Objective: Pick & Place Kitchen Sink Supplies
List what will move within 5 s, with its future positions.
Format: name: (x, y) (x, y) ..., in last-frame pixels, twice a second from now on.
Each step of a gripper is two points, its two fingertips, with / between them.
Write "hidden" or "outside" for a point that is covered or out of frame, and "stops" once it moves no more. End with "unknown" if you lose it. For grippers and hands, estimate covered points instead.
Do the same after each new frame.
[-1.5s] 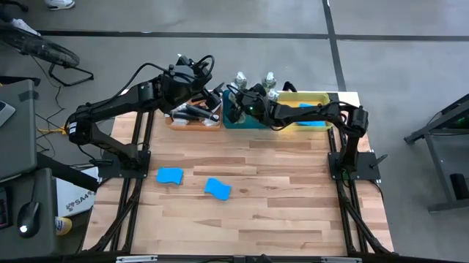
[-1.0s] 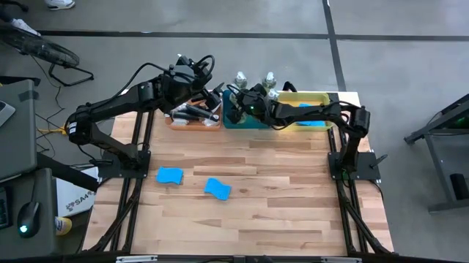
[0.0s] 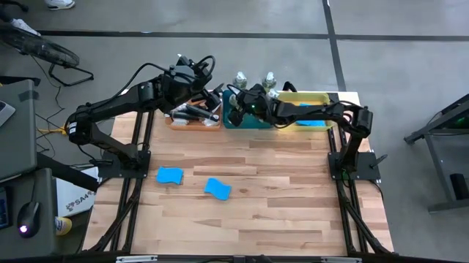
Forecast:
blue sponge: (169, 175) (169, 175) (169, 175) (169, 175) (169, 175) (169, 175) (169, 175) (169, 175) (173, 175) (182, 173) (192, 172)
robot's left gripper: (208, 64)/(223, 82) (208, 65)/(223, 83) (207, 65)/(222, 83) (201, 66)/(214, 86) (190, 84)/(202, 102) (178, 113)/(193, 124) (182, 154)/(190, 167) (174, 165)/(178, 181) (172, 165)/(176, 181) (174, 170)/(176, 181) (185, 177)/(185, 178)
robot's right gripper: (229, 104)/(238, 93) (228, 104)/(240, 91) (230, 101)/(242, 88) (233, 97)/(245, 83) (248, 91)/(260, 74) (266, 94)/(277, 73) (269, 109)/(277, 87) (269, 114)/(276, 91) (269, 117)/(274, 94) (269, 124)/(273, 100) (275, 133)/(279, 113)

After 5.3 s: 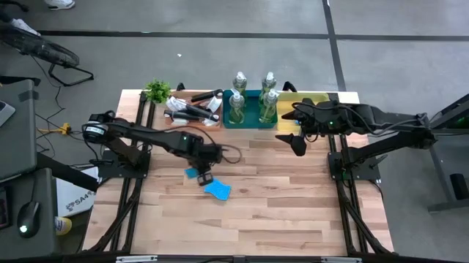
blue sponge: (197, 171) (231, 140) (253, 121) (256, 120) (259, 118) (260, 117) (259, 116) (269, 95) (289, 82) (305, 87) (302, 102)
robot's left gripper: (207, 168)/(207, 169) (253, 128)/(253, 130) (262, 110)/(263, 112) (268, 108)/(269, 111) (268, 107)/(268, 109) (267, 107)/(268, 110) (267, 107)/(268, 110) (253, 84)/(263, 103) (221, 64)/(234, 83) (226, 70)/(233, 86) (226, 76)/(228, 89)
robot's right gripper: (276, 137)/(281, 119) (271, 134)/(274, 114) (270, 136)/(269, 114) (264, 136)/(261, 114) (263, 131)/(262, 117) (263, 126)/(262, 121) (263, 124)/(263, 123) (265, 107)/(265, 107) (300, 83)/(300, 83) (306, 94)/(306, 94) (301, 109)/(301, 109)

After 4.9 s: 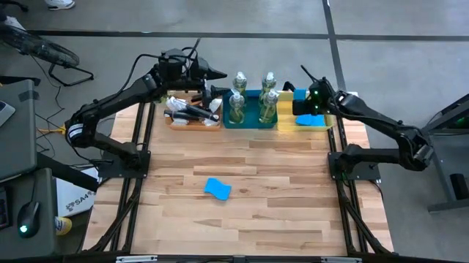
blue sponge: (302, 101) (301, 105) (300, 110) (300, 112) stops
robot's left gripper: (227, 76)/(231, 89) (215, 67)/(216, 81) (204, 65)/(204, 79) (202, 69)/(202, 82) (198, 72)/(197, 86) (197, 95)/(198, 107) (204, 136)/(210, 146) (201, 165)/(212, 169) (205, 181)/(217, 184) (205, 185)/(218, 188) (205, 185)/(212, 187)
robot's right gripper: (300, 106)/(301, 106) (299, 112)/(299, 112) (295, 116)/(296, 116) (295, 115)/(297, 116) (296, 114)/(301, 114) (301, 105)/(306, 106) (303, 93)/(306, 91) (322, 87)/(323, 81) (323, 95)/(324, 89) (322, 98)/(323, 92) (322, 99)/(323, 93)

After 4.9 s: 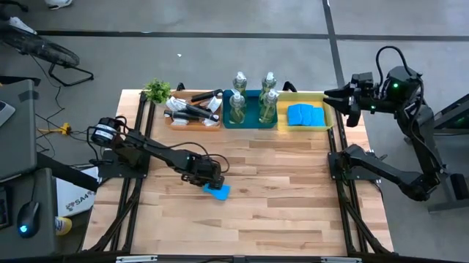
blue sponge: (216, 189) (221, 185) (226, 180) (243, 157) (255, 134) (255, 123) (249, 114) (243, 109) (243, 109) (243, 110) (247, 99)
robot's left gripper: (205, 185)/(214, 188) (206, 186)/(207, 186) (215, 178)/(215, 178) (240, 152)/(240, 152) (249, 121)/(249, 121) (247, 112)/(247, 112) (239, 103)/(239, 103) (234, 99)/(234, 99) (235, 100)/(235, 100) (237, 101)/(238, 102) (236, 98)/(244, 108)
robot's right gripper: (322, 99)/(323, 93) (321, 100)/(322, 94) (324, 111)/(323, 106) (324, 121)/(323, 116) (322, 119)/(320, 112) (298, 115)/(296, 108) (268, 117)/(269, 107) (252, 117)/(253, 107) (247, 114)/(248, 109) (248, 114)/(248, 114) (254, 105)/(254, 104)

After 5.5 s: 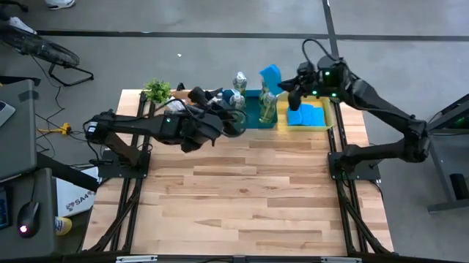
blue sponge: (272, 80) (300, 84) (304, 97) (298, 105) (295, 109) (294, 110) (293, 111) stops
robot's left gripper: (222, 86)/(235, 99) (209, 99)/(220, 110) (199, 110)/(206, 119) (193, 108)/(197, 117) (192, 105)/(195, 113) (192, 105)/(195, 113) (192, 105)/(195, 113) (192, 105)/(195, 113) (192, 105)/(195, 111) (193, 111)/(195, 117) (192, 123)/(194, 128)
robot's right gripper: (277, 85)/(277, 85) (311, 88)/(311, 88) (303, 100)/(303, 100) (298, 108)/(298, 108) (291, 112)/(291, 112) (291, 111)/(291, 111) (290, 111)/(291, 111) (289, 111)/(292, 112) (293, 106)/(296, 107) (301, 103)/(302, 102) (304, 124)/(305, 122)

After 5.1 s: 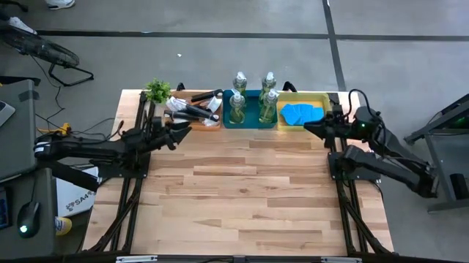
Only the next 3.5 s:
robot's left gripper: (191, 123)/(192, 128) (185, 121)/(186, 126) (178, 120)/(180, 124) (178, 120)/(180, 125) (178, 120)/(179, 125) (178, 121)/(183, 129) stops
robot's right gripper: (303, 126)/(304, 124) (301, 130)/(301, 127) (295, 138)/(294, 135) (295, 143)/(295, 140) (293, 153)/(292, 149) (293, 157)/(292, 153) stops

